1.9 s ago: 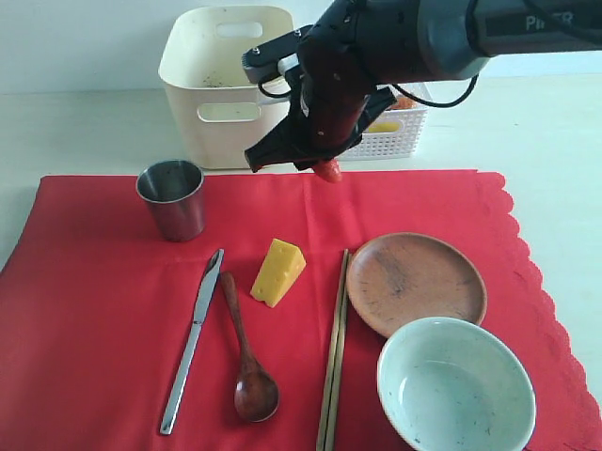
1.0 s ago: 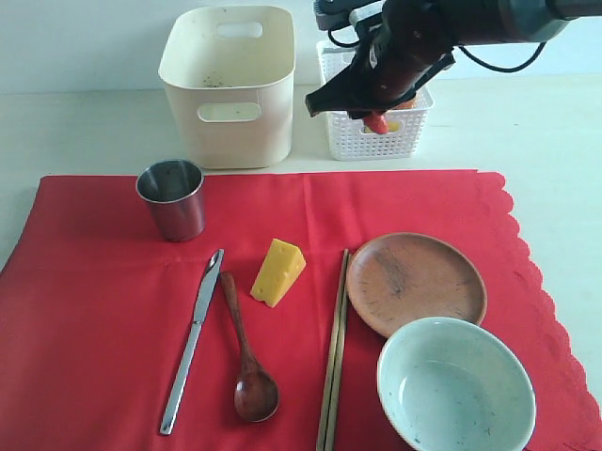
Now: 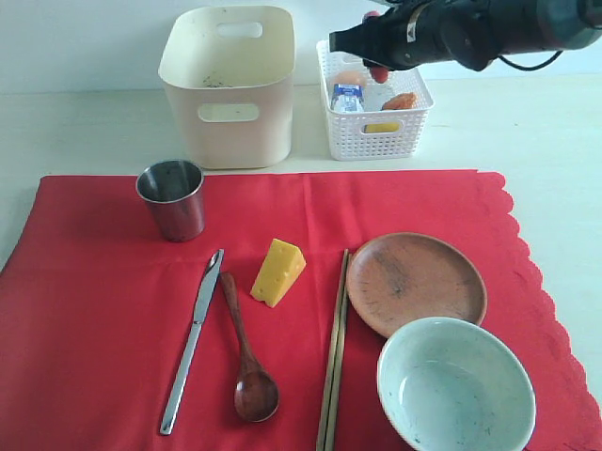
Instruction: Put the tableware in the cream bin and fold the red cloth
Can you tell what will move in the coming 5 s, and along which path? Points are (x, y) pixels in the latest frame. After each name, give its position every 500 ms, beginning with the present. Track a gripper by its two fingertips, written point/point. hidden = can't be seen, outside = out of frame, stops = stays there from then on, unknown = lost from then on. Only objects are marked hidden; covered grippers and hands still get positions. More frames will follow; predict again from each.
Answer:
red sausage: (375, 49) (370, 77) (371, 99) (374, 104) (374, 104) (374, 104) hidden hidden hidden hidden (374, 104)
yellow cheese wedge: (277, 272) (277, 272) (277, 272) (277, 272) (277, 272) (277, 272) (277, 272) (277, 272) (267, 274) (263, 258) (277, 177)
robot's right gripper: (356, 47)/(382, 47) (354, 72)/(376, 78) (344, 68)/(386, 77) (386, 38)/(417, 40) (329, 120)/(329, 120) (271, 185)/(284, 162) (273, 280)/(267, 216) (281, 292)/(265, 232) (285, 285)/(275, 252) (285, 275)/(276, 243) (296, 198)/(296, 164)

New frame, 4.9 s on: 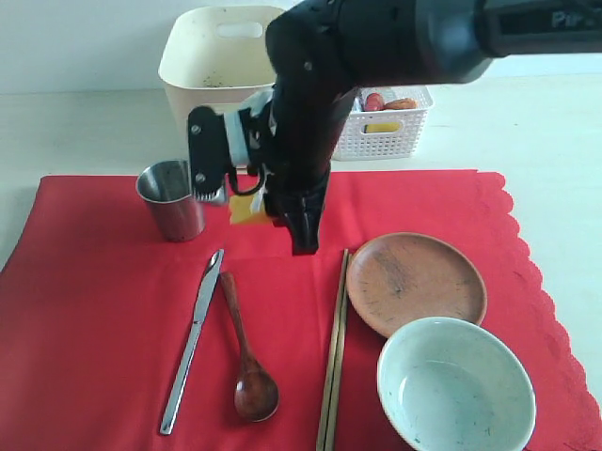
yellow cheese wedge: (259, 206) (350, 63) (354, 58) (367, 55) (378, 53) (378, 53) (382, 76) (385, 94) hidden hidden (385, 94)
robot's right gripper: (283, 223)/(279, 188) (356, 91)/(378, 66) (344, 74)/(372, 64) (354, 78)/(382, 73) (360, 75)/(388, 72) (360, 75)/(388, 72) (350, 77)/(402, 72) (374, 33)/(426, 28) (383, 45)/(384, 45) (367, 141)/(367, 140) (387, 208)/(388, 208)

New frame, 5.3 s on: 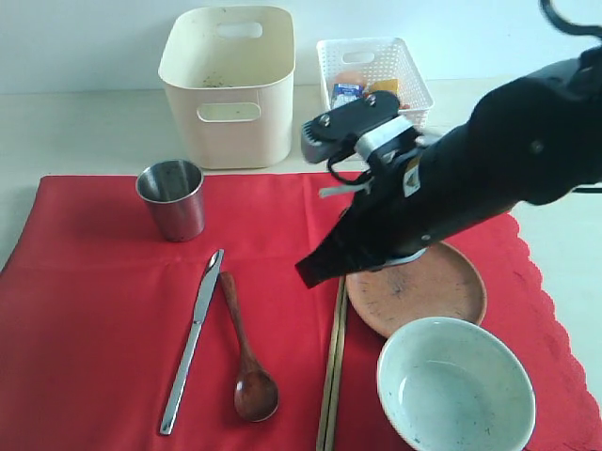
brown wooden spoon: (247, 359) (247, 359) (250, 357) (258, 342) (272, 295) (285, 232) (305, 186) (358, 143) (344, 105) (291, 45) (240, 9)
robot's right gripper: (337, 256)/(337, 256) (253, 338)/(282, 311) (215, 351)/(251, 318) (244, 337)/(251, 329) (238, 291)/(244, 282) (253, 219)/(260, 211) (276, 174)/(284, 167) (337, 131)/(345, 126) (321, 86)/(329, 83) (259, 15)/(267, 12) outside

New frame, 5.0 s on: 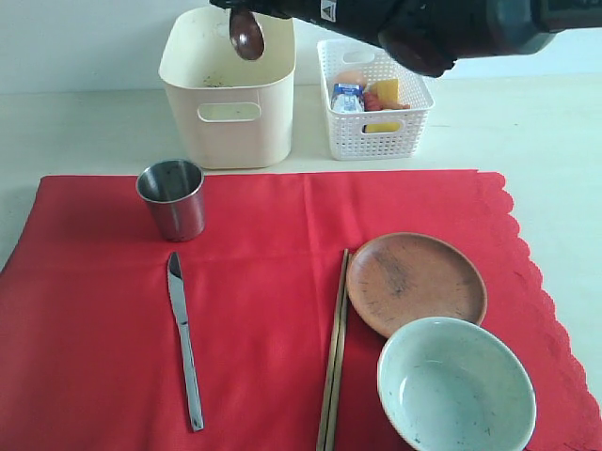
brown wooden spoon: (240, 9) (230, 80) (224, 122) (224, 122) (224, 122) (224, 122) (224, 122) (224, 122) (224, 122) hidden (224, 122)
silver table knife: (184, 340) (184, 340) (184, 340) (184, 340) (184, 340) (184, 340) (185, 337) (186, 333) (183, 300) (167, 160) (234, 38)
robot's right gripper: outside outside (302, 23)/(326, 18) (314, 69)/(314, 69) (213, 225)/(213, 225) (181, 338)/(208, 311) (169, 345)/(199, 316) (179, 337)/(188, 328) (171, 307)/(180, 298) (134, 129)/(143, 119) (209, 3)/outside

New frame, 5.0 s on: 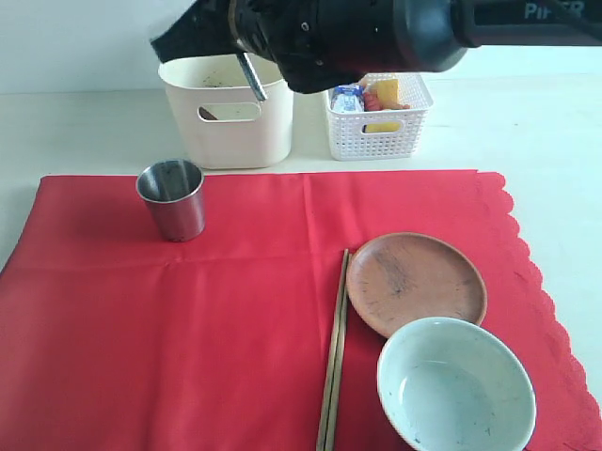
silver table knife: (234, 38) (197, 14) (215, 50) (233, 86) (245, 108) stops
pale green bowl: (456, 387) (456, 387) (456, 387) (456, 387) (456, 387) (456, 387) (456, 387) (457, 389) (460, 394) (463, 399) (396, 276)
robot's right gripper: (209, 3)/outside outside outside outside (290, 37)/(291, 37) (375, 109)/(375, 109) (471, 246)/(472, 246) (467, 355)/(492, 315) (434, 370)/(459, 324) (480, 358)/(483, 349) (440, 250)/(442, 246)

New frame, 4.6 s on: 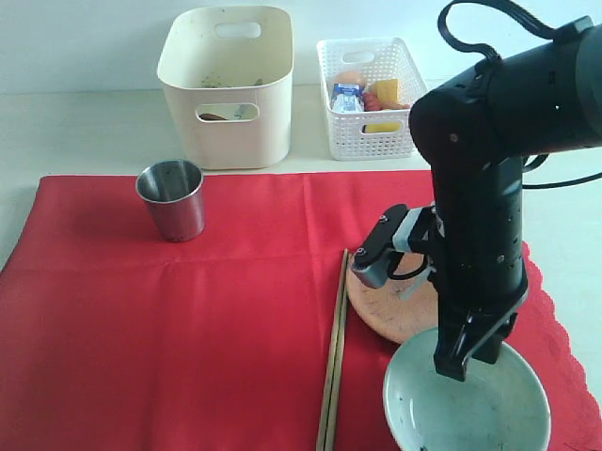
pale green bowl: (467, 402) (385, 257) (303, 112) (247, 9) (242, 15) (243, 52) (243, 95) (231, 117) stops
robot's right gripper: (485, 357)/(488, 350) (430, 225)/(432, 221) (291, 51)/(294, 47) outside (285, 14)/(289, 14) (284, 22)/(288, 23) (270, 18)/(296, 18) (275, 33)/(317, 25) (338, 164)/(373, 141) (386, 274)/(400, 240) (359, 328)/(350, 284)

